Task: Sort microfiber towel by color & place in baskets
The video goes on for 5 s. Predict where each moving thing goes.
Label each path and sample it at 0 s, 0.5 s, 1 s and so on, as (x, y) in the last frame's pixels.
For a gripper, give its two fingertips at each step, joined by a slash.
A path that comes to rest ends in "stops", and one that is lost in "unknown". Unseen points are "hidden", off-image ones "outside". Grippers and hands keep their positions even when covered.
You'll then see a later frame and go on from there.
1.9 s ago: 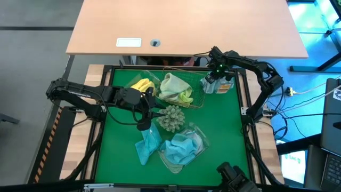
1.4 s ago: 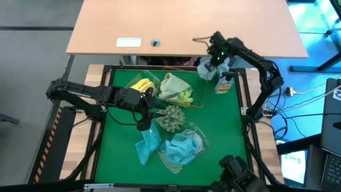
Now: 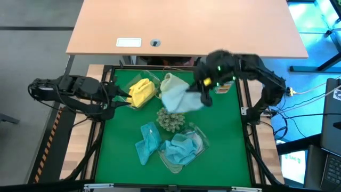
pale blue microfiber towel: (182, 100) (183, 138) (186, 161) (185, 163) (183, 155) (183, 148) (183, 145) stops
robot's left gripper: (132, 98)/(131, 104) (138, 105)/(138, 110) (141, 107)/(140, 112) (141, 106)/(141, 112) (141, 106)/(141, 112) (141, 106)/(141, 112) (141, 107)/(141, 113) (141, 109)/(140, 115) (144, 120)/(142, 125) (152, 131)/(150, 137) (156, 137)/(154, 142)
robot's right gripper: (187, 90)/(187, 90) (189, 132)/(189, 131) (189, 157)/(189, 157) (184, 157)/(184, 157) (182, 151)/(182, 151) (183, 134)/(183, 134) (184, 135)/(184, 134) (186, 137)/(184, 131) (189, 133)/(186, 127) (194, 125)/(191, 118) (201, 121)/(199, 114)

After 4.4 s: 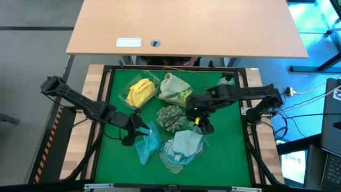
bright blue microfiber towel: (148, 142) (148, 142) (149, 142) (150, 142) (154, 144) (160, 148) (173, 148) (187, 147) (185, 148) stops
robot's left gripper: (149, 129)/(148, 135) (155, 136)/(154, 141) (154, 141)/(153, 146) (154, 140)/(153, 145) (153, 146)/(153, 147) (155, 148)/(155, 148) (170, 142)/(170, 142) (186, 143)/(186, 143) (187, 141)/(187, 142) (185, 148)/(185, 148) (187, 144)/(186, 147)
robot's right gripper: (194, 126)/(191, 119) (200, 122)/(198, 114) (204, 120)/(204, 113) (204, 120)/(203, 114) (203, 120)/(203, 113) stops

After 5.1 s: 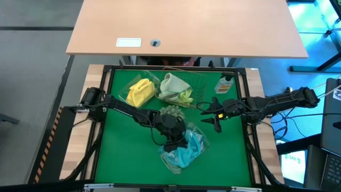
robot's left gripper: (187, 144)/(186, 147) (186, 138)/(185, 141) (175, 117)/(174, 121) (137, 85)/(136, 90) (136, 96)/(135, 100) (130, 99)/(130, 103) (130, 102)/(129, 106) (131, 104)/(131, 108) (135, 106)/(134, 110) (136, 109)/(136, 113) (136, 109)/(136, 113)
robot's right gripper: (201, 121)/(201, 114) (201, 122)/(201, 116) (201, 121)/(200, 116) (217, 104)/(217, 104) (224, 106)/(224, 105) (221, 112)/(221, 112) (220, 113)/(220, 113) (217, 115)/(217, 115) stops

